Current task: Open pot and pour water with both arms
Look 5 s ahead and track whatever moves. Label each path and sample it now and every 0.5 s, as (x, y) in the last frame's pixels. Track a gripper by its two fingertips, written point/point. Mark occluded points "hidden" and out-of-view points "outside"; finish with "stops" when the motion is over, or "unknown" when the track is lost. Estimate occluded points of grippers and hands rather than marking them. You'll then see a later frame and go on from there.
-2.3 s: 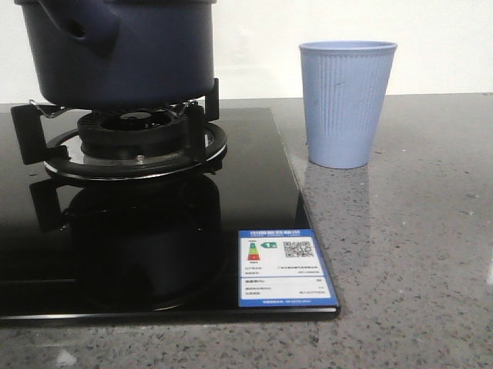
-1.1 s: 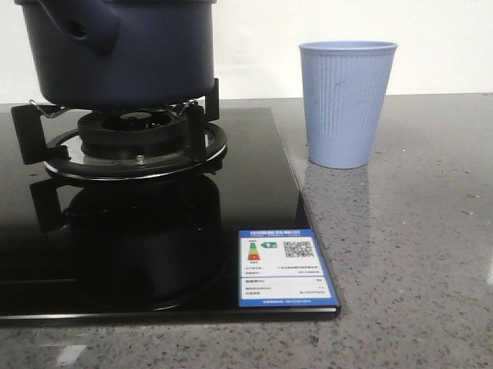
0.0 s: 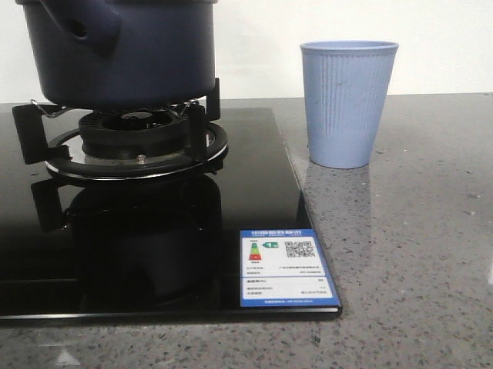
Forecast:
light blue ribbed cup: (344, 105) (344, 105) (344, 105) (344, 105) (344, 105) (344, 105) (343, 104) (341, 104) (338, 102) (334, 100) (330, 89)
right black gripper: outside outside (423, 8)/(431, 0) (386, 51)/(393, 42) (355, 90)/(361, 76) (341, 111)/(347, 91) (331, 112)/(336, 91) (318, 103)/(325, 85) (314, 102)/(320, 86) (311, 109)/(318, 92) (307, 100)/(315, 84)

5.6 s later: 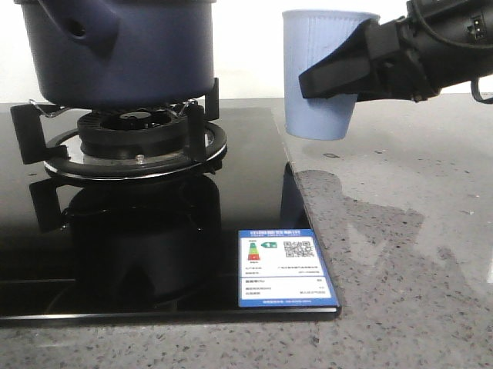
light blue ribbed cup: (324, 74) (331, 12) (335, 2) hidden hidden (227, 0) (220, 0) (210, 0) hidden hidden hidden
right black gripper: (303, 86)/(310, 72) (309, 26)/(317, 17) outside outside outside outside outside outside outside outside outside

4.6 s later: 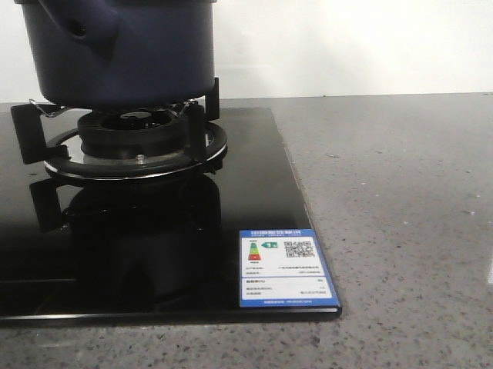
light blue ribbed cup: hidden hidden hidden hidden hidden (475, 20) (444, 71) (436, 102) (431, 103) (426, 103) (421, 104)
right black gripper: outside outside outside outside outside outside (409, 85)/(410, 72) (403, 120)/(404, 103) (400, 118)/(400, 100) (401, 108)/(398, 90) (397, 114)/(393, 91)

